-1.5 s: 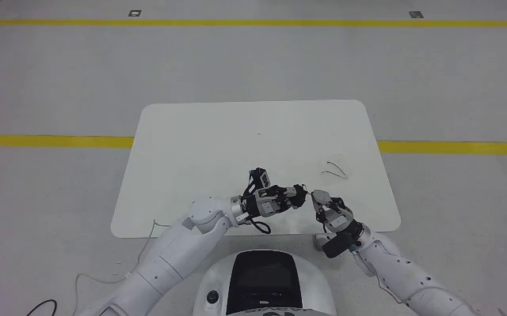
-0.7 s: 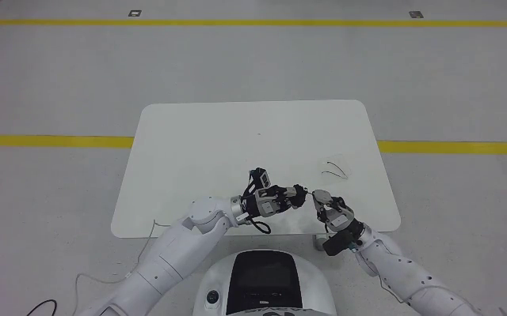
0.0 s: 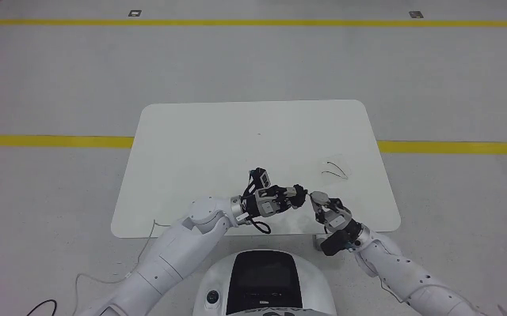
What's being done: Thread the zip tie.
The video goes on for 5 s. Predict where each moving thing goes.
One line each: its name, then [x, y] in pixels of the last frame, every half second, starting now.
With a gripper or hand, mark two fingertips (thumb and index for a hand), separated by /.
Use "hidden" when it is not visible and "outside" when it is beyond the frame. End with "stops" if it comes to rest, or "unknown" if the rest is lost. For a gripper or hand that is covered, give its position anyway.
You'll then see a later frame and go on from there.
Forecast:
black zip tie: [307, 194] [306, 195] [305, 197] [304, 197] [304, 198] [303, 199] [302, 200] [301, 200] [300, 199] [297, 197] [296, 196]
robot's left gripper: [305, 192]/[305, 191] [305, 192]/[305, 191] [305, 192]/[305, 191] [305, 192]/[305, 191] [305, 192]/[305, 191] [305, 192]/[305, 191] [305, 192]/[305, 191] [305, 192]/[305, 191] [305, 192]/[305, 191] [298, 185]/[298, 185] [297, 182]/[297, 182]
robot's right gripper: [308, 194]/[308, 194] [306, 195]/[306, 195] [304, 197]/[304, 196] [302, 197]/[303, 197] [301, 199]/[301, 198] [300, 200]/[300, 200] [300, 202]/[301, 201] [301, 203]/[302, 202] [304, 209]/[319, 192] [326, 213]/[358, 178] [332, 207]/[365, 173]

